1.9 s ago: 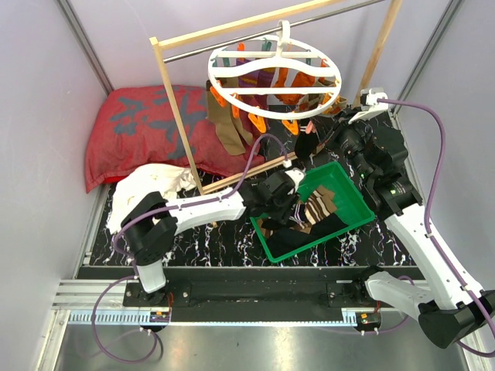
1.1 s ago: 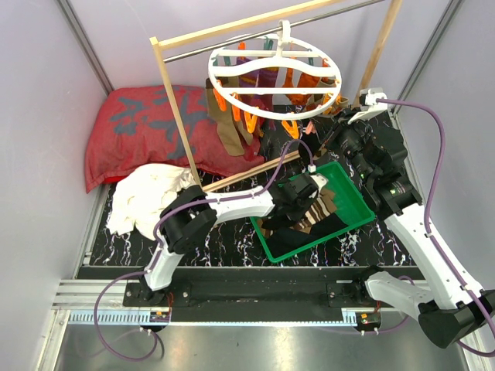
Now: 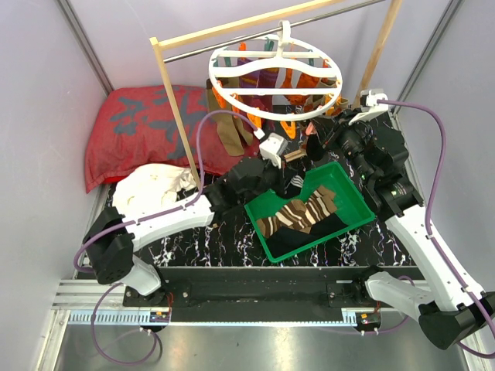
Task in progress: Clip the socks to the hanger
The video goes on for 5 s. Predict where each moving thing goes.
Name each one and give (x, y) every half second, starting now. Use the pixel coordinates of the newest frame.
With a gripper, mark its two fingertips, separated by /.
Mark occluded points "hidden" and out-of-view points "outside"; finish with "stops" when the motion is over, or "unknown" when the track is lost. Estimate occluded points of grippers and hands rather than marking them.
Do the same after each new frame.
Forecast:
white round clip hanger: (275, 80) (278, 77) (279, 77) (278, 76) (277, 75) (280, 77) (281, 78) (282, 79) (283, 79) stops
black sock with white stripes: (291, 184) (300, 165) (305, 157) (307, 157) (308, 158) (310, 154) (312, 150) (313, 147) (313, 146) (315, 146) (321, 147)
left gripper: (292, 173)/(295, 170) (298, 154)/(300, 150) (302, 146)/(304, 142) (307, 145)/(308, 141) (310, 145)/(311, 141) (310, 145)/(308, 139) (302, 150)/(290, 136) (295, 152)/(278, 133) (289, 148)/(271, 129) (288, 145)/(270, 127) (295, 145)/(275, 126)
right gripper: (312, 132)/(313, 122) (310, 132)/(312, 123) (309, 132)/(311, 123) (309, 132)/(311, 122) (309, 131)/(311, 122) (309, 130)/(313, 121) (309, 131)/(319, 119) (304, 130)/(319, 117) (292, 128)/(309, 115) (289, 124)/(306, 113) (300, 117)/(314, 111)

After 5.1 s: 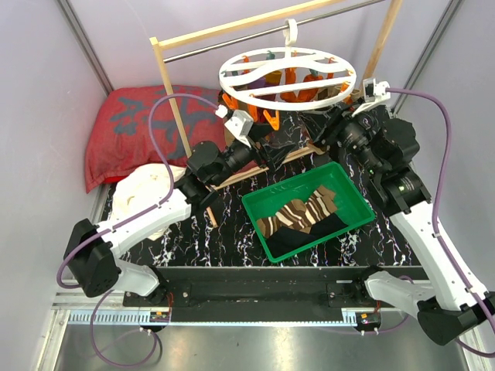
left gripper: (295, 145)/(276, 126) (299, 149)/(282, 129) (304, 155)/(288, 133) (307, 159)/(291, 135) (308, 159)/(292, 135) (308, 157)/(291, 131) (308, 154)/(291, 127) (308, 152)/(291, 125) (309, 151)/(292, 122) (312, 145)/(293, 116) (315, 133)/(293, 110)
right gripper: (301, 117)/(315, 111) (306, 116)/(316, 111) (308, 115)/(316, 111) (307, 113)/(315, 109) (306, 111)/(314, 107) (306, 110)/(314, 106) (306, 109)/(314, 105) stops

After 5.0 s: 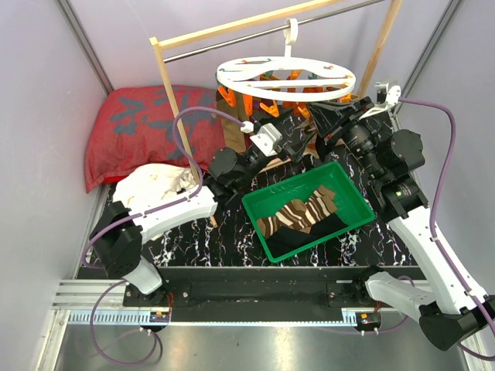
left gripper: (316, 133)/(293, 110) (312, 123)/(296, 108) (309, 118)/(298, 113) (306, 124)/(297, 117) (303, 131)/(296, 125) (309, 131)/(298, 123) (307, 154)/(289, 134) (307, 194)/(306, 173) (308, 234)/(324, 214) (298, 240)/(310, 227) (289, 234)/(296, 227)
right gripper: (307, 106)/(315, 102) (307, 106)/(315, 102) (308, 107)/(315, 104) (301, 114)/(312, 106) (296, 117)/(307, 113) (301, 114)/(309, 110) (304, 114)/(311, 109) (304, 116)/(310, 111) stops

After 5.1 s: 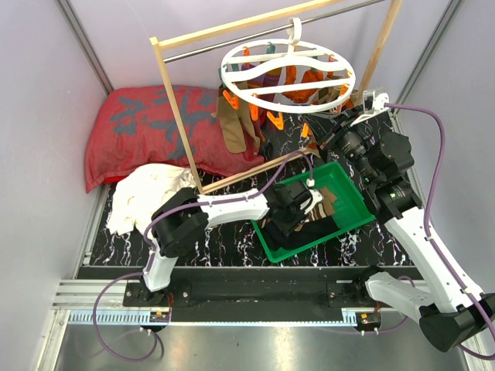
brown striped sock: (298, 209) (296, 210) (297, 212) (298, 213) (305, 207) (306, 212) (300, 199) (296, 182) (291, 168) (302, 162) (302, 166)
left gripper: (288, 233)/(295, 227) (319, 213)/(331, 200) (323, 216)/(336, 205) (315, 217)/(321, 212) (319, 203)/(323, 198) (316, 214)/(321, 210) (302, 189)/(305, 185) (296, 169)/(298, 165) (298, 152)/(299, 148) (303, 145)/(304, 142) (305, 145)/(306, 141)

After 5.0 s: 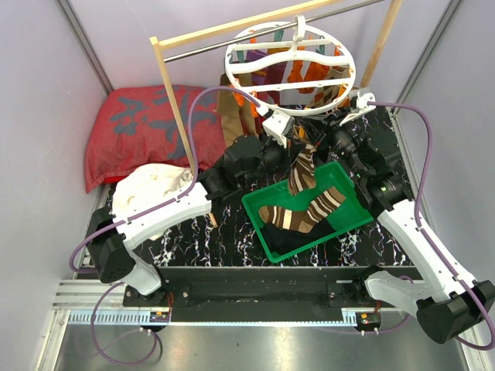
white round clip hanger: (290, 71) (298, 73) (298, 74) (297, 74) (295, 74) (296, 75) (296, 75) (293, 75) (293, 73) (302, 69) (304, 68)
brown striped sock: (302, 166) (305, 164) (309, 162) (294, 152) (292, 153) (296, 155) (299, 153) (309, 157) (314, 158) (324, 161) (322, 159)
left gripper: (306, 145)/(306, 141) (316, 133)/(316, 128) (305, 153)/(296, 138) (291, 142)/(273, 124) (282, 125)/(263, 111) (284, 118)/(269, 110) (289, 124)/(280, 118) (300, 132)/(293, 125) (303, 133)/(298, 127) (302, 138)/(298, 131) (300, 143)/(289, 131)
right gripper: (297, 121)/(303, 117) (302, 123)/(309, 118) (298, 122)/(315, 116) (300, 125)/(317, 116) (301, 127)/(319, 117) (301, 129)/(319, 118) (300, 128)/(315, 117) (299, 125)/(310, 118) stops

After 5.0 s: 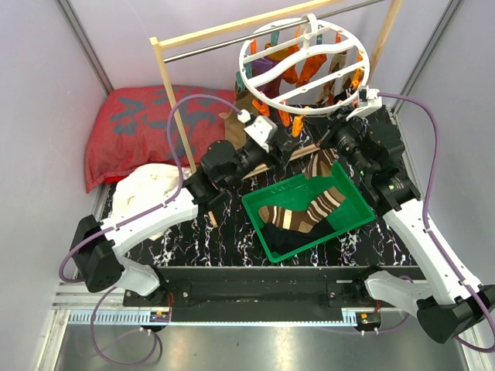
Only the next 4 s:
left gripper: (299, 143)/(288, 131) (305, 144)/(289, 126) (306, 137)/(295, 126) (303, 133)/(295, 125) (300, 131)/(295, 125) (301, 132)/(295, 125) (299, 160)/(289, 146) (297, 213)/(304, 196) (314, 220)/(327, 206)
right gripper: (304, 121)/(311, 116) (305, 121)/(312, 115) (305, 121)/(312, 115) (299, 123)/(309, 118) (293, 125)/(305, 120) (295, 123)/(301, 118) stops

